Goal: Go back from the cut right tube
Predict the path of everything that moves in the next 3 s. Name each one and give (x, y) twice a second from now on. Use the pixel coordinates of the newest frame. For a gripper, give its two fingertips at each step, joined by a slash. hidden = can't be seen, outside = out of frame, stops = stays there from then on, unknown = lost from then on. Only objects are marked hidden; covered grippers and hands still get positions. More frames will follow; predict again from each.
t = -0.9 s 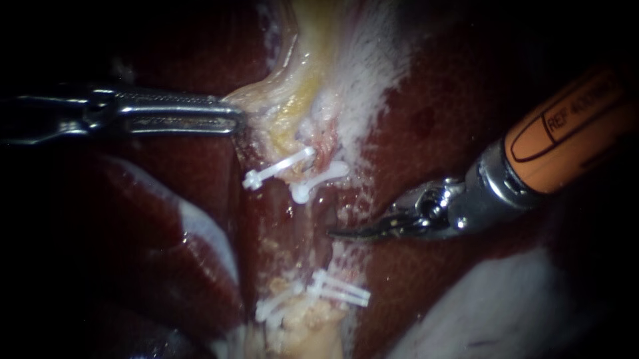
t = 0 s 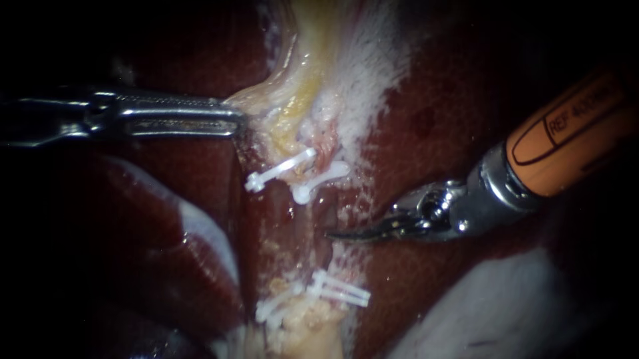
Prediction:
left gripper: (243, 117)/(241, 130) (243, 117)/(241, 130) (241, 119)/(239, 132) (240, 119)/(238, 132) (239, 120)/(237, 133) (257, 135)/(254, 147) (271, 147)/(268, 158)
right gripper: (326, 234)/(326, 236) (324, 238)/(324, 240) (349, 217)/(344, 253) (367, 211)/(372, 255) (384, 205)/(399, 256) (390, 205)/(408, 258) (392, 206)/(410, 259)

